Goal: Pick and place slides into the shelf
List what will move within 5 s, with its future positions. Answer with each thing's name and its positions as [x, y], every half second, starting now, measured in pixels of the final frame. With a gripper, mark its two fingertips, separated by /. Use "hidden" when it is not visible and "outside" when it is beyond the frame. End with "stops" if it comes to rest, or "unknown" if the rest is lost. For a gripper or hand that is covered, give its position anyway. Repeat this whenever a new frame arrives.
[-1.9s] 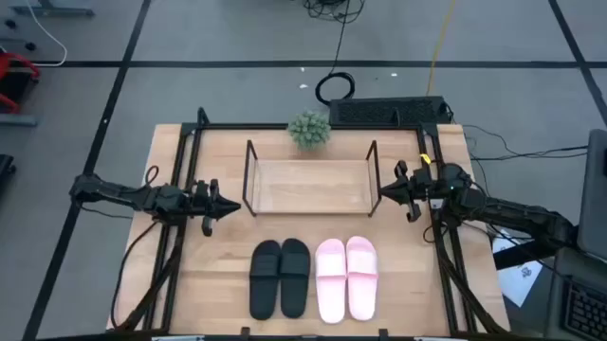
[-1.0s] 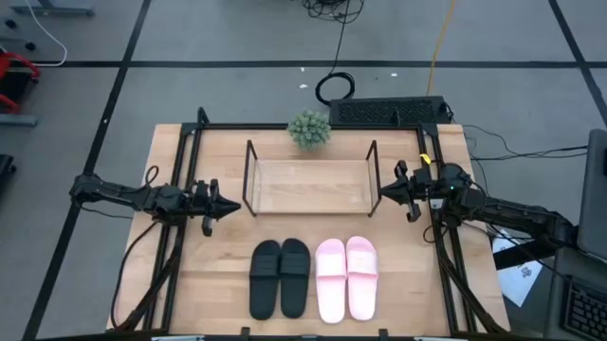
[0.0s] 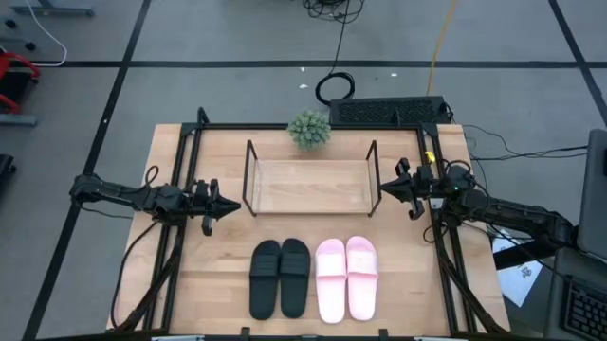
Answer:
robot's left gripper: [242, 206]/[241, 207] [241, 210]/[240, 211] [222, 221]/[220, 223] [217, 230]/[216, 232] [232, 264]/[232, 267] [251, 260]/[251, 261] [255, 291]/[255, 292] [247, 308]/[247, 308] [250, 291]/[250, 291] [250, 285]/[251, 287] [245, 279]/[250, 287]
robot's right gripper: [379, 188]/[379, 188] [384, 183]/[384, 183] [405, 208]/[405, 208] [403, 252]/[403, 252] [352, 278]/[352, 278] [358, 283]/[358, 283] [369, 294]/[369, 294] stops

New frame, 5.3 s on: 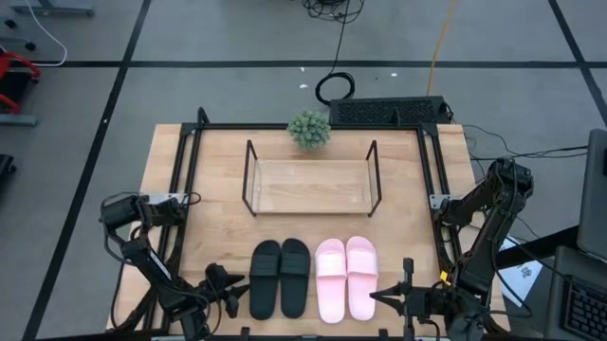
black slide sandal: [265, 279] [265, 278] [265, 274] [264, 272] [262, 270] [262, 273] [272, 291] [288, 280] [292, 275] [295, 269] [290, 265]
black slide sandal: [295, 278] [295, 277] [296, 277] [301, 281] stops
robot's left gripper: [245, 277]/[251, 286] [250, 265]/[257, 274] [256, 259]/[260, 263] [261, 259]/[261, 259] [256, 252]/[256, 252] [260, 257]/[260, 257] [273, 276]/[273, 276] [289, 263]/[289, 263] [294, 264]/[294, 264] [298, 252]/[298, 252] [292, 248]/[292, 248]
robot's right gripper: [370, 296]/[370, 296] [370, 294]/[370, 294] [370, 291]/[370, 291] [370, 291]/[370, 291] [360, 282]/[360, 282] [339, 289]/[339, 289] [331, 301]/[329, 297] [333, 306]/[324, 291] [325, 293]/[318, 277] [327, 297]/[319, 281] [327, 291]/[320, 275]

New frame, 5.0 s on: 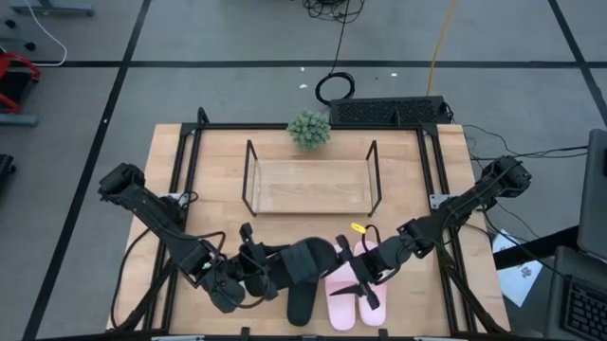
robot's right gripper: [327, 291]/[320, 275] [325, 287]/[319, 270] [326, 286]/[321, 270] [322, 278]/[318, 261] [320, 272]/[316, 256] [320, 272]/[317, 256] [320, 275]/[316, 259] [315, 268]/[312, 253] [313, 266]/[310, 252] [307, 260]/[305, 250] [305, 260]/[303, 251]

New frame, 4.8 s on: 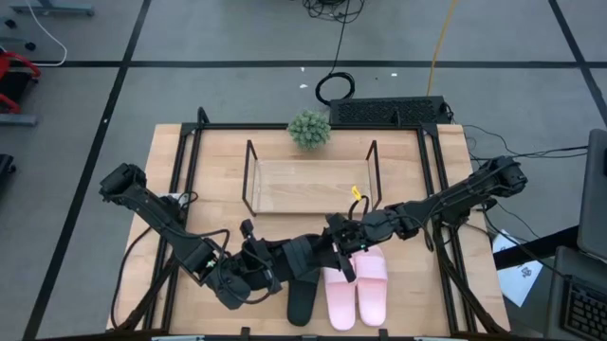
black slide sandal: [289, 260] [290, 259] [290, 259] [298, 253] [305, 230] [307, 214] [309, 195] [316, 194] [323, 194] [330, 186] [337, 175]
robot's left gripper: [294, 239]/[294, 239] [295, 238]/[295, 238] [296, 240]/[296, 241] [294, 243]/[296, 246] [293, 253]/[294, 256] [284, 261]/[285, 264] [281, 237]/[283, 240] [291, 218]/[292, 221] [295, 208]/[297, 210] [291, 198]/[293, 200] [296, 193]/[303, 200]
robot's right gripper: [305, 261]/[304, 252] [304, 255]/[303, 251] [304, 252]/[304, 252] [315, 248]/[315, 248] [325, 231]/[325, 231] [327, 214]/[327, 214] [335, 182]/[335, 182] [345, 182]/[345, 182] [342, 189]/[342, 189] [345, 185]/[345, 185] [356, 178]/[356, 178]

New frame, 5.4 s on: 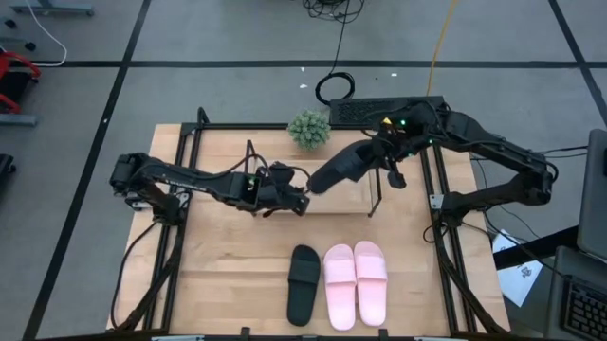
black slide sandal: [342, 166] [342, 152] [339, 146] [338, 145] [339, 146] [341, 149] [336, 151] [330, 152] [326, 153] [320, 147] [306, 148]
robot's left gripper: [292, 177]/[304, 186] [289, 171]/[300, 181] [297, 173]/[306, 184] [296, 168]/[306, 180] [294, 163]/[304, 175] [294, 161]/[304, 172] [296, 160]/[307, 171] [298, 160]/[308, 170] [302, 164]/[305, 167] [299, 160]/[302, 163] [285, 149]/[287, 151]
robot's right gripper: [360, 167]/[360, 167] [358, 153]/[358, 153] [361, 151]/[361, 151] [360, 149]/[360, 149] [361, 152]/[361, 152] [361, 152]/[361, 152] [359, 153]/[359, 153] [348, 156]/[348, 156] [348, 155]/[348, 155] [349, 156]/[349, 153] [365, 165]/[365, 162]

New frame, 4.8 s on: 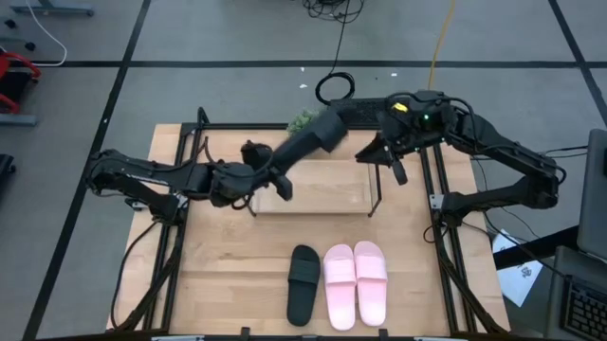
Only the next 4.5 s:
black slide sandal: [312, 139] [297, 162] [283, 184] [283, 190] [286, 192] [287, 192] [278, 182] [271, 180] stops
robot's left gripper: [292, 151]/[295, 154] [267, 158]/[270, 160] [273, 208]/[275, 209] [295, 221]/[296, 221] [299, 219]/[300, 218] [295, 215]/[295, 214] [286, 204]/[286, 203] [280, 204]/[280, 203] stops
robot's right gripper: [356, 160]/[356, 158] [376, 159]/[376, 156] [383, 154]/[383, 151] [383, 155]/[383, 152] [383, 154]/[383, 151] [385, 158]/[385, 155] stops

